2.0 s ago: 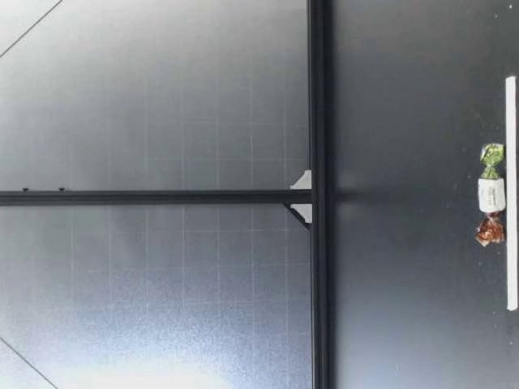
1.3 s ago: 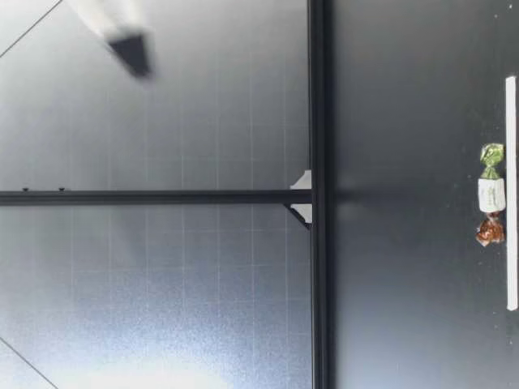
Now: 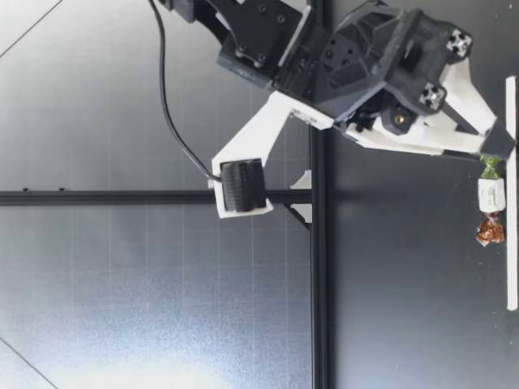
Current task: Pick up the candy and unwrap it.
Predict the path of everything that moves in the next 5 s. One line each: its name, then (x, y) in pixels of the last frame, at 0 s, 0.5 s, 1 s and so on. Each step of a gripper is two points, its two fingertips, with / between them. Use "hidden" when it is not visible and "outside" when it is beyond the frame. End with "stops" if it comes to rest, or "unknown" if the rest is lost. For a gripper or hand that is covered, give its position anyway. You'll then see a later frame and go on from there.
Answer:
candy in green, white and copper wrapper: (491, 194) (488, 190) (289, 204) (179, 204) (164, 215) (176, 222) (166, 228) (164, 226) (159, 221) stops
robot's left gripper: outside outside outside (127, 358)/(123, 387) (145, 295)/(147, 315) (148, 279)/(149, 295) (151, 268)/(152, 278) (158, 285)/(158, 285) (152, 282)/(152, 282) (153, 284)/(153, 284) (142, 280)/(142, 280)
robot's right gripper: (491, 150)/(449, 150) (470, 146)/(467, 146) (286, 158)/(286, 158) (179, 154)/(179, 154) (167, 165)/(167, 165) (179, 173)/(179, 173) (171, 179)/(171, 179) (179, 168)/(180, 168) (152, 165)/(152, 165) (155, 165)/(156, 165) (149, 169)/(149, 169)

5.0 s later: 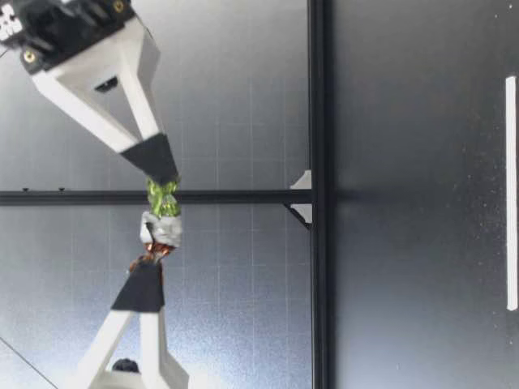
candy in green, white and copper wrapper: (160, 223) (161, 225) (177, 224) (175, 224) (176, 227) (180, 232) (174, 231) (170, 230) (172, 227) (173, 225) (188, 215)
robot's left gripper: (142, 280)/(142, 280) (137, 272)/(137, 272) (150, 278)/(150, 278) (148, 277)/(148, 277) (146, 278)/(146, 278) (142, 278)/(142, 278) (164, 288)/(158, 294) (182, 258)/(159, 264) (195, 241)/(174, 237) (226, 246)/(211, 237) (184, 288)/(177, 292)
robot's right gripper: (149, 169)/(149, 169) (156, 174)/(157, 174) (111, 167)/(117, 175) (118, 205)/(115, 206) (136, 214)/(132, 211) (144, 210)/(144, 210) (132, 210)/(132, 210) (135, 213)/(135, 213) (139, 214)/(139, 214) (126, 208)/(126, 208) (153, 195)/(153, 195)

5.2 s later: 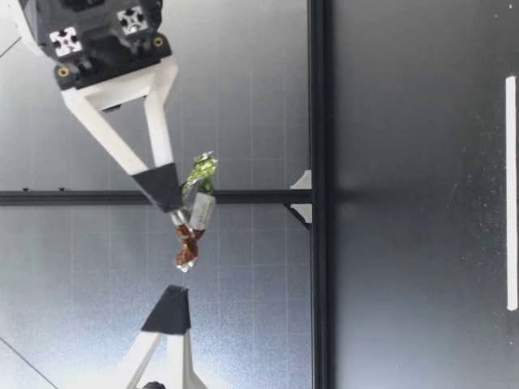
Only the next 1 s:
candy in green, white and copper wrapper: (195, 211) (213, 199) (433, 125)
robot's left gripper: (174, 300)/(171, 302) (165, 301)/(163, 303) (149, 305)/(147, 307)
robot's right gripper: (153, 195)/(153, 195) (172, 184)/(172, 184) (154, 150)/(158, 154)

